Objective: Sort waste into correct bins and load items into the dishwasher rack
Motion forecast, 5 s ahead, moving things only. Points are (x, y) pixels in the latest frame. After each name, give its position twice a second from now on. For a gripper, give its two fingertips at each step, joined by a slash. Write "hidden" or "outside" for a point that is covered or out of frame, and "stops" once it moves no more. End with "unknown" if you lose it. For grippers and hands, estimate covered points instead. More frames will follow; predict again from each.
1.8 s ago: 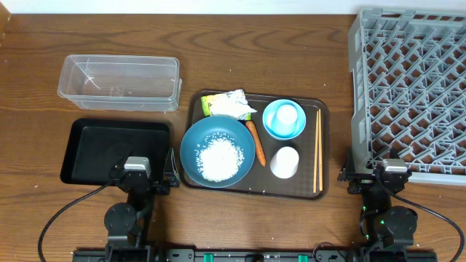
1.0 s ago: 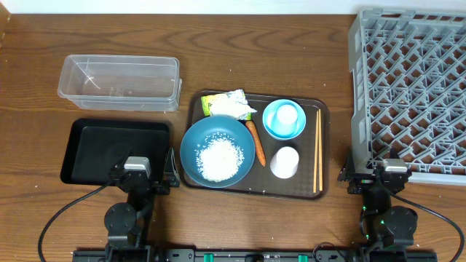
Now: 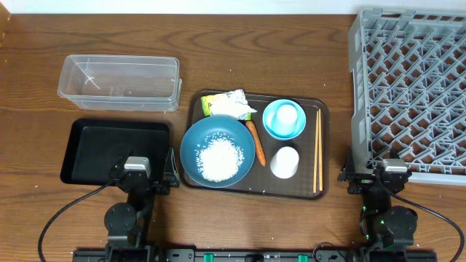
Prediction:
pale pink cup: (285, 162) (285, 162) (285, 162) (285, 162) (285, 162) (285, 162) (285, 162) (285, 162) (285, 162) (285, 164) (296, 148)
robot's right gripper: (349, 147)/(390, 149) (349, 147)/(390, 149) (350, 145)/(390, 146) (350, 145)/(379, 136) (339, 145)/(369, 130) (290, 131)/(323, 123) (276, 140)/(312, 136) (272, 151)/(307, 150) (270, 160)/(304, 158) (274, 158)/(297, 157) (279, 154)/(301, 153)

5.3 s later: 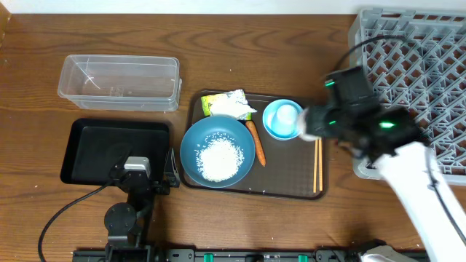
pale pink cup: (312, 124) (415, 84) (457, 111) (461, 123) (461, 123) (460, 125) (459, 127) (459, 127) (459, 127) (459, 127) hidden
light blue cup: (285, 119) (285, 119) (285, 119) (285, 119) (285, 119) (285, 119) (285, 119) (285, 119) (285, 119) (285, 119) (314, 95)
robot's right gripper: (307, 115)/(331, 118) (424, 75)/(446, 90) outside outside outside outside outside (423, 49)/(442, 63) (279, 87)/(312, 90) (268, 114)/(300, 115) (277, 118)/(298, 118)

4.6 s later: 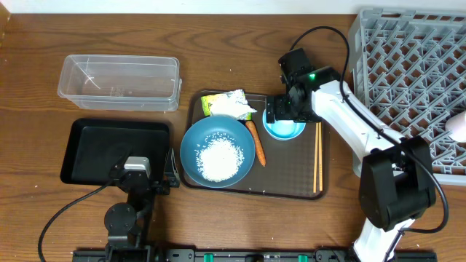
light blue cup: (285, 119) (325, 87) (364, 55) (431, 53) (449, 80) (442, 88) stops
small light blue bowl: (284, 120) (285, 121) (287, 121) (288, 122) (288, 122) (288, 122) (288, 122) (288, 122) (290, 116) (300, 96) (349, 56)
robot's right gripper: (270, 116)/(302, 117) (278, 119)/(298, 119) (301, 72)/(324, 74) (464, 37)/outside (448, 67)/outside (447, 61)/outside (365, 56)/(400, 66) (268, 104)/(295, 102) (260, 129)/(283, 125) (275, 126)/(275, 126) (333, 32)/(333, 32)

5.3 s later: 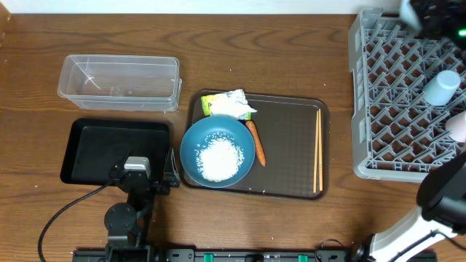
small light blue bowl: (411, 12) (410, 14) (411, 26) (424, 37) (429, 43) (425, 43) (425, 43) (425, 43) hidden (425, 43) (425, 43)
robot's right gripper: outside (409, 13)/(409, 13) (418, 24)/(418, 24) (440, 30)/(440, 31) (456, 22)/(453, 26) outside outside (428, 23)/(448, 26) (395, 49)/(412, 49) (399, 46)/(407, 46) (405, 46)/(406, 46)

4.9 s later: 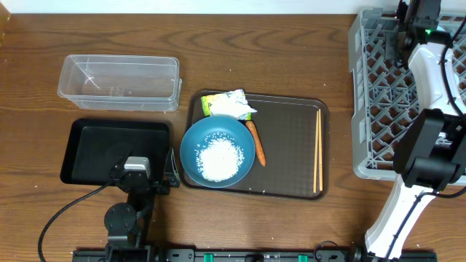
small light blue bowl: (425, 43) (426, 36) (419, 14) (396, 28) (411, 37) (422, 24) (388, 19) (386, 20) (386, 20) (388, 21) (402, 27)
robot's right gripper: (403, 46)/(407, 46) (405, 40)/(405, 40) (427, 2)/(427, 2) (406, 21)/(406, 21) (429, 34)/(429, 34) (448, 54)/(448, 54) outside (423, 13)/(452, 29) (356, 25)/(392, 26) (363, 30)/(389, 28) (376, 35)/(379, 35)

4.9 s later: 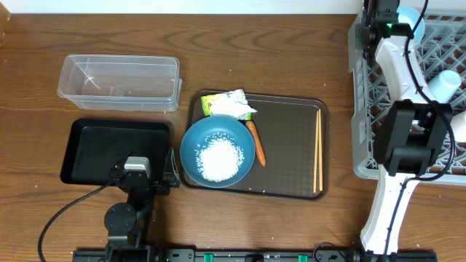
small light blue bowl: (403, 26) (412, 27) (440, 26) (426, 34) (416, 45) (419, 63) (420, 72) stops
robot's right gripper: (374, 34)/(380, 34) (381, 24)/(381, 24) (431, 22)/(431, 22) (413, 30)/(413, 30) (426, 38)/(426, 38) (436, 41)/(436, 57) outside (420, 8)/(444, 33) (301, 83)/(339, 92) (289, 116)/(322, 121) (295, 140)/(325, 143)

